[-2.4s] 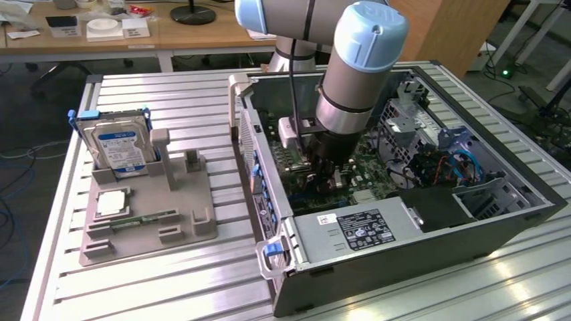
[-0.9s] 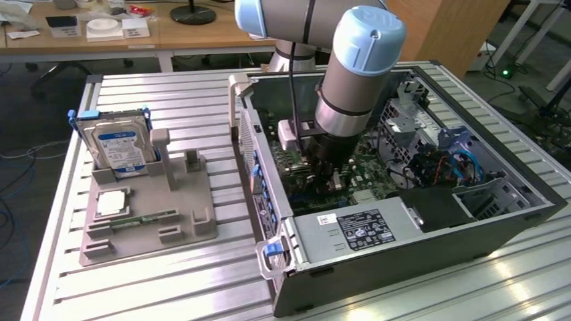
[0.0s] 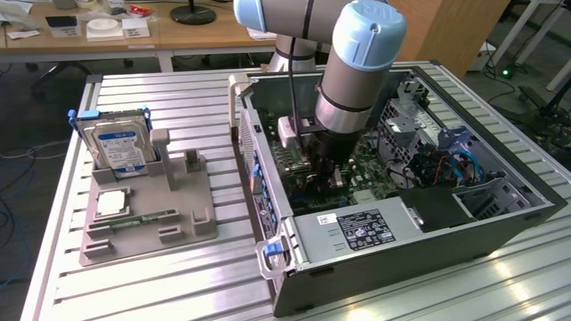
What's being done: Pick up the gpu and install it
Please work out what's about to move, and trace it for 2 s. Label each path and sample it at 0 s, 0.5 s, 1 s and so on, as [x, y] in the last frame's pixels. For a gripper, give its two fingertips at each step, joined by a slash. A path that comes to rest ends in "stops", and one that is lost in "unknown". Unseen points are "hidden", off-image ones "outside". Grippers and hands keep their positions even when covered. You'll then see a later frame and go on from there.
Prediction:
gripper: [314, 184]/[317, 195] [316, 179]/[320, 190] [318, 174]/[322, 185] [320, 168]/[324, 179] [322, 165]/[326, 176]

